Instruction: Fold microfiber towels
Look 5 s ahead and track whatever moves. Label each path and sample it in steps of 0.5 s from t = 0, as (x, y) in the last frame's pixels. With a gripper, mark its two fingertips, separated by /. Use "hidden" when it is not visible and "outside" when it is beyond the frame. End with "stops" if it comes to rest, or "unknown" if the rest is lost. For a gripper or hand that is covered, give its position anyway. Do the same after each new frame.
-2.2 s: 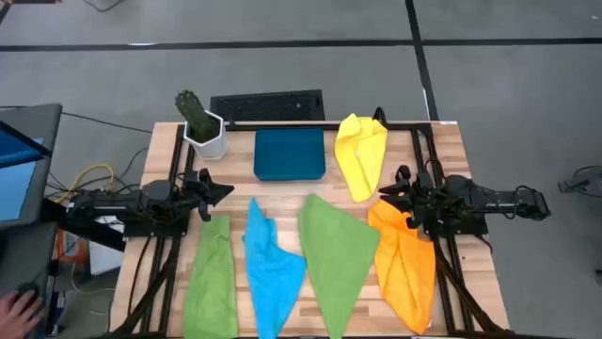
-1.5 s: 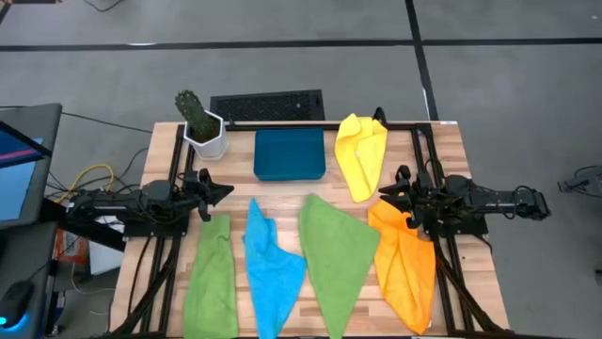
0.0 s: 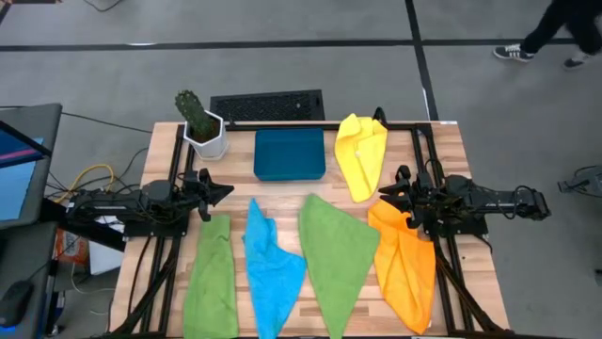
robot's left gripper: (235, 188)/(235, 188) (235, 188)/(235, 188) (229, 173)/(229, 173) (217, 162)/(214, 162) (252, 168)/(250, 171) (285, 177)/(284, 182) (292, 181)/(292, 185) (292, 180)/(292, 184) (290, 181)/(292, 184) (306, 200)/(308, 205) (323, 197)/(325, 206)
robot's right gripper: (380, 197)/(378, 190) (380, 196)/(378, 189) (382, 187)/(379, 183) (379, 176)/(378, 173) (370, 208)/(373, 203) (379, 233)/(385, 224) (378, 235)/(385, 226) (373, 237)/(378, 230) (374, 238)/(374, 238) stops

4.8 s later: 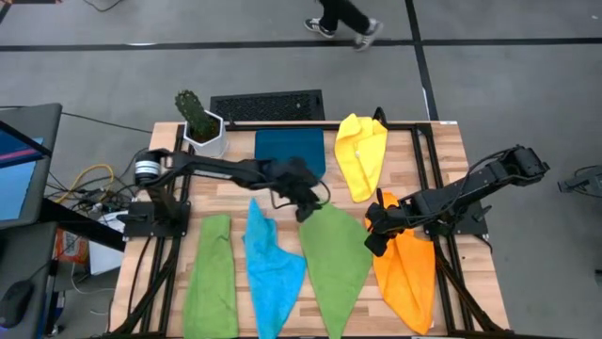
green towel: (336, 254) (336, 254) (337, 254) (337, 254) (337, 254) (336, 254) (336, 254) (337, 252) (340, 246) (343, 241) (346, 218)
robot's left gripper: (319, 201)/(321, 208) (327, 196)/(327, 206) (327, 193)/(325, 203) (326, 197)/(323, 206) (321, 206)/(321, 207) (318, 207)/(318, 207) (317, 207)/(317, 207) (317, 207)/(317, 207) (316, 206)/(316, 206) (313, 201)/(313, 201) (304, 173)/(304, 173)
robot's right gripper: (370, 239)/(371, 238) (370, 240)/(371, 239) (373, 247)/(374, 245) (372, 248)/(373, 246) (372, 248)/(373, 246) (371, 249)/(373, 244) (369, 247)/(371, 242) (366, 244)/(368, 239) (371, 245)/(371, 245) (371, 232)/(371, 231) (386, 176)/(387, 176)

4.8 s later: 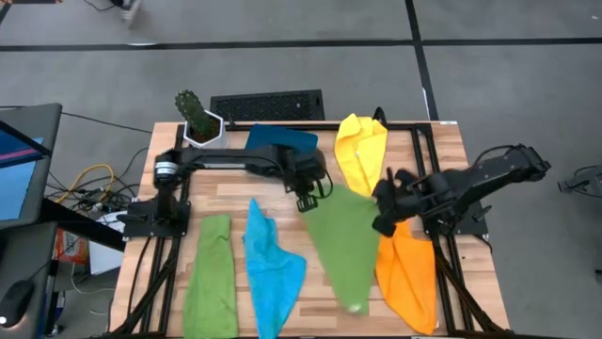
green towel: (344, 237) (349, 188) (342, 172) (332, 165) (319, 157) (316, 192) (313, 223) (316, 235) (316, 231) (316, 228) (316, 226)
robot's left gripper: (310, 188)/(310, 188) (296, 156)/(296, 156) (294, 184)/(294, 184) (288, 164)/(288, 164) (270, 141)/(270, 141) (272, 193)/(272, 193) (275, 238)/(275, 238) (279, 262)/(279, 262) (277, 246)/(277, 246) (280, 215)/(280, 215) (275, 217)/(275, 217)
robot's right gripper: (378, 201)/(378, 200) (393, 151)/(393, 150) (387, 172)/(388, 171) (387, 147)/(388, 146) (378, 137)/(378, 136) (371, 199)/(372, 198) (367, 247)/(367, 246) (363, 265)/(364, 264) (364, 246)/(365, 244) (359, 220)/(359, 218) (354, 216)/(355, 214)

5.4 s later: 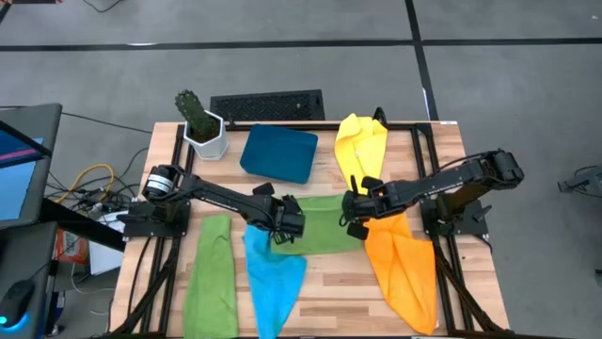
robot's left gripper: (277, 211)/(277, 211) (277, 197)/(280, 207) (274, 214)/(278, 223) (285, 248)/(285, 258) (281, 247)/(279, 257) (279, 247)/(277, 257) (278, 245)/(276, 254) (278, 247)/(278, 248) (277, 247)/(277, 247) (275, 247)/(275, 247) (273, 236)/(273, 236)
robot's right gripper: (352, 209)/(353, 207) (352, 207)/(355, 198) (352, 227)/(354, 215) (357, 256)/(356, 244) (355, 257)/(353, 245) (355, 256)/(353, 244) (355, 252)/(354, 242) (357, 250)/(357, 247) (355, 254)/(354, 246) (356, 252)/(356, 246) (356, 233)/(356, 233)

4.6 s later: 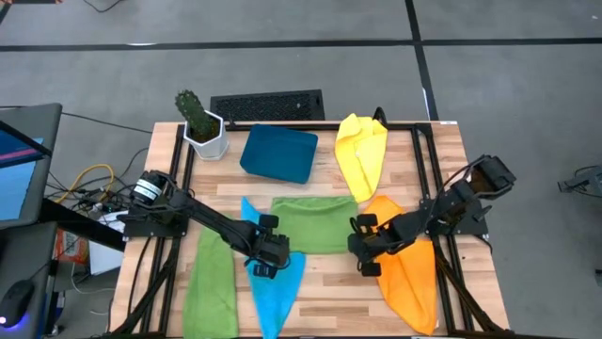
green towel: (317, 225) (314, 219) (317, 228) (304, 239) (303, 225) (308, 195) (314, 210) (320, 238) (321, 243) stops
blue towel: (271, 268) (272, 266) (273, 265) (260, 263) (254, 253) (252, 237) (252, 237) (253, 242) (246, 224) (236, 200) (235, 201)
robot's left gripper: (274, 247)/(274, 247) (273, 232)/(273, 232) (259, 229)/(259, 229) (243, 238)/(243, 238) (244, 226)/(244, 226) (258, 187)/(258, 187) (263, 239)/(263, 239) (249, 253)/(249, 260) (260, 239)/(260, 249) (216, 191)/(219, 196) (270, 215)/(273, 220)
robot's right gripper: (356, 249)/(356, 248) (357, 228)/(357, 228) (363, 217)/(363, 217) (355, 228)/(355, 227) (353, 223)/(353, 222) (358, 186)/(358, 186) (363, 230)/(363, 230) (368, 254)/(368, 253) (367, 262)/(367, 261) (365, 260)/(365, 259) (361, 263)/(361, 261)

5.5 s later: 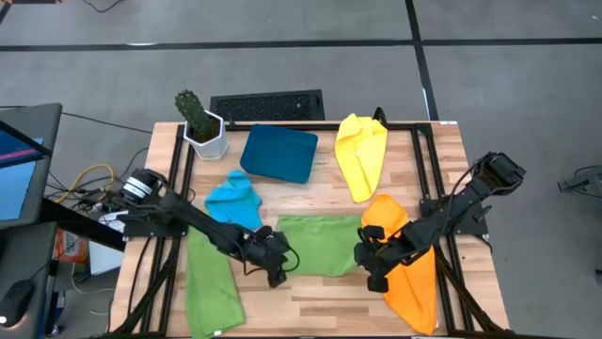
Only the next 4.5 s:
robot's left gripper: (287, 261)/(287, 261) (281, 268)/(281, 268) (270, 262)/(270, 262) (272, 264)/(272, 264) (293, 264)/(293, 264) (305, 275)/(305, 275) (304, 277)/(304, 277) (304, 277)/(304, 277) (306, 272)/(306, 272) (307, 269)/(307, 269)
robot's right gripper: (359, 265)/(359, 263) (359, 266)/(358, 264) (358, 274)/(357, 271) (346, 282)/(344, 273) (338, 281)/(338, 276) (337, 275)/(337, 271) (336, 283)/(336, 279) (346, 278)/(347, 274) (349, 274)/(350, 270) (345, 271)/(345, 267)

